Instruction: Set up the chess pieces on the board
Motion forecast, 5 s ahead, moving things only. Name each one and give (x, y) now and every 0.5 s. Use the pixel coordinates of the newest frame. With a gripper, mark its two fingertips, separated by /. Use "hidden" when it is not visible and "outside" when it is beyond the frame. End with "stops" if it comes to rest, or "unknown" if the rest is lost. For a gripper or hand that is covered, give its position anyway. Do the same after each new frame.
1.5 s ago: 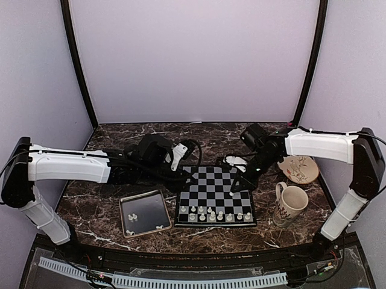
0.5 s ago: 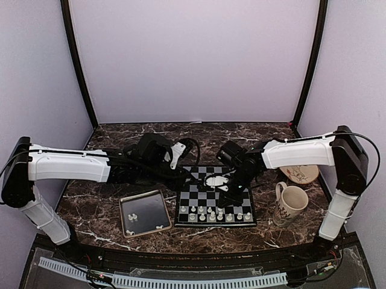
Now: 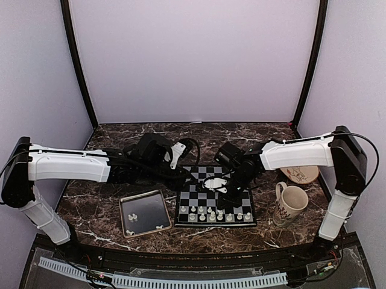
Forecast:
white pawn: (134, 216) (134, 216) (134, 216) (135, 216) (135, 216) (135, 216) hidden hidden hidden (195, 196) (195, 196)
robot's left gripper: (186, 175)/(194, 180) (186, 175)/(194, 180) (160, 192)/(170, 196) (132, 206)/(140, 209) (130, 211)/(137, 215) (133, 214)/(136, 216) (151, 202)/(152, 203) (187, 188)/(189, 188) (193, 193)/(195, 195) (195, 189)/(200, 193) (160, 151)/(167, 154)
robot's right gripper: (219, 209)/(219, 207) (220, 210)/(220, 206) (222, 202)/(222, 197) (244, 190)/(246, 185) (248, 184)/(250, 179) (248, 183)/(250, 179) (248, 184)/(250, 179) (248, 183)/(250, 179) (249, 183)/(250, 179) (248, 177)/(249, 172) (224, 173)/(225, 167)

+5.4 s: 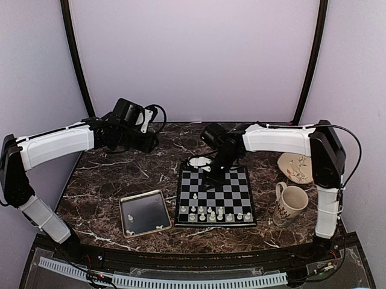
white pawn: (195, 196) (195, 196) (195, 196) (208, 198) (221, 200) (229, 202) (229, 206) (230, 210) stops
robot's left gripper: (149, 140)/(158, 143) (145, 136)/(154, 139) (146, 137)/(154, 139) (147, 137)/(155, 140) (148, 139)/(157, 141) (149, 141)/(157, 143) (149, 141)/(157, 144) (149, 143)/(157, 146) (150, 144)/(158, 146) (145, 147)/(153, 149) (126, 190)/(134, 192)
robot's right gripper: (203, 190)/(203, 184) (196, 196)/(197, 191) (194, 196)/(194, 191) (194, 197)/(194, 195) (219, 191)/(219, 190) (229, 202)/(229, 201) (229, 208)/(229, 206) (229, 210)/(229, 208) (229, 211)/(229, 207) (232, 203)/(232, 198) (244, 189)/(245, 184)

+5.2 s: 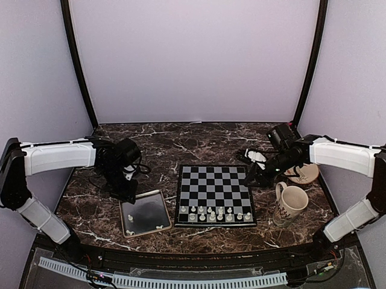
white pawn: (130, 217) (130, 217) (130, 217) hidden hidden hidden (202, 195) stops
robot's left gripper: (126, 200)/(134, 202) (126, 213)/(133, 215) (128, 216)/(132, 217) (145, 208)/(147, 209) (182, 187)/(183, 187) (202, 190)/(203, 191) (202, 192)/(206, 195) (191, 178)/(196, 182) (142, 148)/(151, 152) (141, 143)/(151, 147) (142, 143)/(151, 147)
robot's right gripper: (245, 185)/(246, 180) (245, 184)/(247, 178) (245, 184)/(247, 178) (246, 184)/(247, 179) (246, 184)/(248, 179) (247, 184)/(248, 178) (247, 184)/(248, 178) (243, 170)/(245, 164) (215, 179)/(216, 173) (202, 192)/(203, 186) (202, 195)/(202, 192)

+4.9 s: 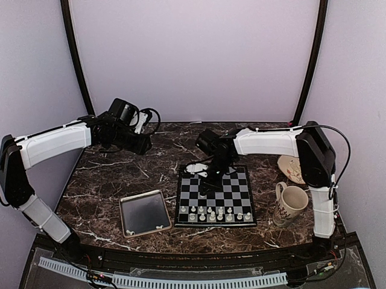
white pawn: (202, 195) (204, 193) (221, 193) (234, 198) (236, 203) (238, 208) stops
robot's left gripper: (142, 143)/(151, 147) (142, 143)/(151, 147) (143, 145)/(152, 149) (144, 148)/(153, 152) (144, 151)/(153, 155) (145, 152)/(153, 156) (145, 153)/(154, 156) (146, 157)/(154, 160) (146, 203)/(153, 208) (148, 217)/(158, 216) (156, 225)/(165, 222)
robot's right gripper: (202, 195)/(202, 192) (202, 193)/(202, 192) (221, 187)/(222, 186) (237, 198)/(237, 197) (240, 206)/(240, 205) (237, 206)/(238, 205) (239, 209)/(239, 205) (242, 195)/(243, 190) (248, 186)/(249, 182) stops

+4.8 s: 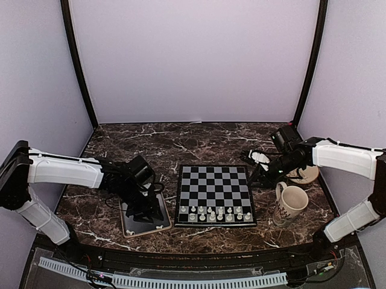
robot's left gripper: (153, 222)/(163, 219) (156, 229)/(166, 226) (162, 223)/(170, 221) (157, 222)/(164, 221) (164, 225)/(171, 225) (156, 227)/(161, 228) (150, 222)/(156, 224) (150, 225)/(159, 225) (157, 231)/(162, 231) (165, 220)/(167, 221) (168, 199)/(170, 200)

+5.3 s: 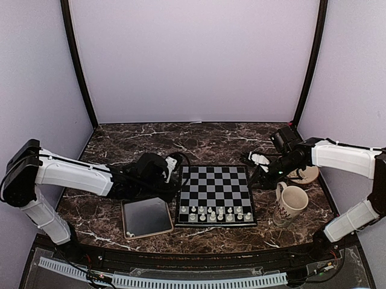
white pawn: hidden hidden hidden hidden (189, 193) (189, 193) (189, 193) (189, 193) (189, 193) (208, 196) (230, 200)
robot's left gripper: (178, 186)/(180, 187) (189, 182)/(190, 182) (190, 189)/(191, 190) (188, 189)/(192, 192) (183, 166)/(190, 171) (149, 152)/(159, 156) (137, 142)/(148, 145) (137, 142)/(148, 145) (138, 143)/(148, 146) (140, 147)/(150, 150) (141, 152)/(151, 155)
robot's right gripper: (249, 187)/(250, 182) (249, 189)/(250, 184) (249, 190)/(250, 185) (249, 190)/(250, 185) (242, 177)/(243, 172) (203, 179)/(205, 174) (191, 192)/(192, 186) (189, 194)/(190, 189) (187, 193)/(188, 192) (204, 191)/(204, 190) (236, 193)/(237, 192)

